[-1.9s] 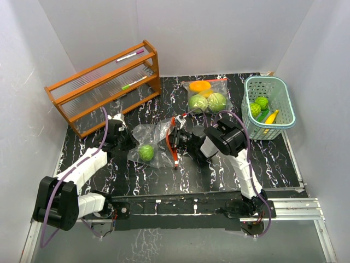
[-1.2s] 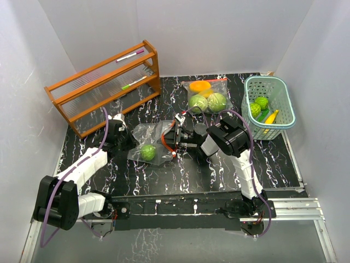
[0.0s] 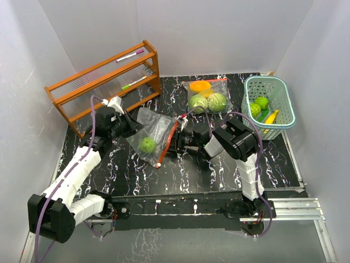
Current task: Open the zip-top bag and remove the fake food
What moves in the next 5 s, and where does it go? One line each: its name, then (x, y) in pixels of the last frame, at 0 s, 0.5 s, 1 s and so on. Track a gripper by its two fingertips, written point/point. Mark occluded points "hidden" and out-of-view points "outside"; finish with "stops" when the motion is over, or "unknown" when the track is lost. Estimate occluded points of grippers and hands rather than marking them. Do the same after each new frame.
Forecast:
clear zip-top bag with orange zipper: (153, 136) (153, 144) (150, 146) (151, 143) (152, 138) (154, 133) (154, 133) (154, 136) (154, 140) stops
bumpy green fake fruit: (148, 145) (150, 153) (145, 155) (145, 152) (146, 146) (147, 141) (148, 140) (150, 143) (151, 145) (147, 144) (144, 144)
robot's left gripper: (143, 126)/(143, 126) (141, 136)/(141, 136) (140, 139)/(141, 139) (140, 139)/(140, 139) (140, 130)/(140, 130) (142, 132)/(143, 132) (143, 133)/(143, 133) (132, 146)/(141, 143) (142, 129)/(142, 129) (134, 114)/(137, 112) (149, 135)/(149, 135)
robot's right gripper: (161, 147)/(163, 146) (158, 147)/(161, 144) (154, 149)/(160, 144) (151, 152)/(155, 146) (156, 150)/(158, 149) (161, 147)/(164, 144) stops

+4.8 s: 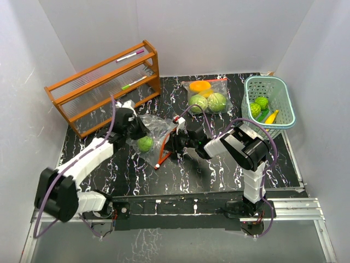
clear zip-top bag with orange zipper: (152, 140) (151, 141) (150, 142) (149, 143) (148, 144) (148, 142) (148, 141) (149, 140) (152, 138) (158, 136) (162, 133)
bumpy green fake fruit: (145, 144) (143, 146) (142, 149) (143, 151) (144, 152) (152, 150) (160, 149) (168, 147) (174, 145) (183, 139) (190, 134)
robot's left gripper: (149, 131)/(149, 130) (145, 132)/(145, 132) (136, 141)/(136, 141) (142, 143)/(142, 143) (144, 142)/(144, 141) (149, 144)/(149, 144) (148, 144)/(148, 144) (146, 143)/(146, 143) (145, 142)/(145, 142) (147, 142)/(147, 142) (141, 142)/(141, 142)
robot's right gripper: (162, 147)/(165, 146) (162, 148)/(165, 146) (161, 149)/(164, 147) (153, 153)/(160, 146) (148, 159)/(155, 147) (143, 156)/(149, 145) (148, 158)/(154, 150) (158, 150)/(167, 143) (165, 146)/(176, 140) (183, 131)/(195, 127) (180, 138)/(190, 134)

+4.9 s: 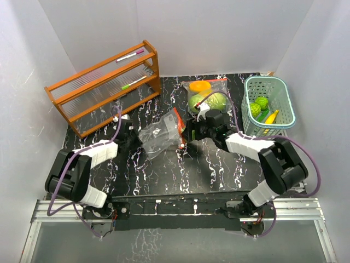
clear zip-top bag with orange zipper: (163, 133) (159, 135) (157, 136) (157, 136) (157, 136) (157, 136) (158, 135) (159, 135) (157, 134) (148, 134) (148, 134)
bumpy green fake fruit: (190, 133) (187, 139) (186, 144) (189, 148) (199, 134) (218, 111) (244, 112) hidden hidden hidden (254, 117)
robot's left gripper: (141, 143)/(142, 143) (141, 135)/(141, 135) (144, 141)/(144, 141) (144, 140)/(145, 140) (145, 141)/(145, 141) (146, 141)/(146, 141) (149, 134)/(150, 133) (164, 127)/(170, 125) (161, 142)/(169, 139) (142, 138)/(154, 130) (140, 128)/(151, 121)
robot's right gripper: (181, 135)/(192, 132) (175, 144)/(186, 139) (175, 143)/(188, 137) (181, 145)/(193, 139) (187, 146)/(198, 141) (230, 83)/(245, 84) (253, 89)/(272, 96) (214, 89)/(233, 89) (194, 99)/(210, 96) (193, 110)/(208, 106) (175, 126)/(190, 121)

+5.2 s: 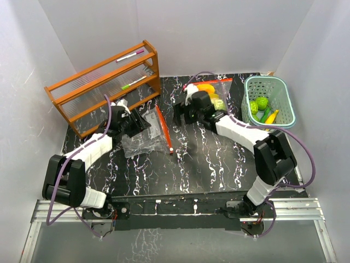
clear zip-top bag with orange zipper: (148, 134) (143, 135) (139, 137) (135, 137) (134, 137) (133, 137) (131, 138) (129, 140) stops
zip-top bag of assorted fake produce: (208, 99) (197, 117) (185, 134) (180, 142) (180, 141) (180, 140) (181, 135) stops
green fake cabbage: hidden hidden (166, 151) (166, 151) (166, 150) (167, 150) (169, 146) (170, 144) (170, 142) stops
pale green fake cabbage: (217, 107) (205, 127) (194, 146) (189, 153) (189, 152) (189, 152) (191, 149) (193, 146) stops
orange fake mango: (204, 89) (192, 106) (180, 123) (174, 129) (174, 128) (175, 128) (175, 123) (174, 124) (174, 130) (173, 131) (174, 134)
yellow fake starfruit: (211, 98) (198, 115) (186, 133) (182, 140) (182, 139) (182, 138) (183, 133) (184, 129) stops
robot's left gripper: (143, 129)/(150, 125) (156, 136)/(159, 135) (156, 139)/(159, 137) (154, 143)/(158, 142) (154, 143)/(158, 141) (158, 135)/(162, 134) (152, 133)/(160, 128) (161, 115)/(167, 115) (165, 114)/(165, 114) (165, 116)/(165, 116) (166, 118)/(166, 118)
robot's right gripper: (174, 120)/(189, 114) (208, 97)/(216, 98) (184, 131)/(192, 129) (191, 109)/(207, 107) (190, 123)/(200, 120) (194, 127)/(195, 127) (196, 116)/(196, 116) (196, 113)/(197, 112) (195, 115)/(196, 114) (190, 109)/(195, 104) (156, 120)/(162, 110)

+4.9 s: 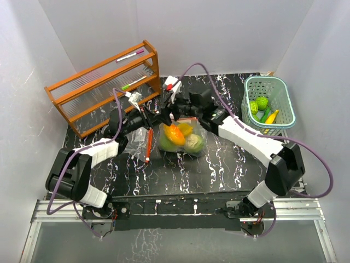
orange fake mango: (174, 134) (174, 136) (175, 136) (179, 134) (180, 136) (180, 138) stops
yellow fake starfruit: (184, 129) (184, 130) (186, 131) (191, 131) (191, 133) (190, 133) (189, 134) stops
robot's left gripper: (167, 118)/(167, 118) (164, 119)/(164, 119) (160, 115)/(165, 118) (158, 111)/(166, 116) (172, 112)/(173, 120) (177, 117)/(177, 117) (179, 120)/(179, 120) (179, 121)/(179, 121) (179, 120)/(179, 121) (179, 119)/(179, 119) (179, 117)/(179, 118)
robot's right gripper: (155, 116)/(161, 105) (163, 118)/(164, 116) (171, 116)/(171, 115) (178, 112)/(179, 111) (178, 117)/(178, 116) (177, 117)/(178, 116) (175, 114)/(179, 106) (170, 113)/(172, 106) (170, 114)/(173, 105) (171, 117)/(174, 109) (173, 111)/(174, 110)

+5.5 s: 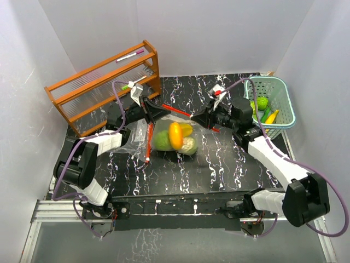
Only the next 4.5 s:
zip-top bag of assorted fake produce: (180, 130) (159, 114) (153, 112) (153, 116) (152, 119) (152, 121) stops
green fake cabbage: (164, 141) (142, 126) (136, 124) (138, 129) (139, 133) (138, 135) stops
pale green fake cabbage: (188, 146) (165, 129) (159, 126) (159, 127) (159, 128) stops
orange fake mango: (176, 136) (155, 119) (150, 117) (151, 120) (151, 122) (151, 124) stops
yellow fake starfruit: (184, 130) (161, 114) (154, 112) (153, 113) (151, 116) (149, 118) stops
robot's left gripper: (170, 110)/(170, 110) (144, 93)/(144, 93) (142, 95)/(142, 95) (142, 98)/(142, 98) (142, 103)/(142, 103) stops
robot's right gripper: (192, 117)/(193, 116) (210, 124)/(222, 120) (225, 140)/(244, 140) (229, 128)/(248, 129) stops

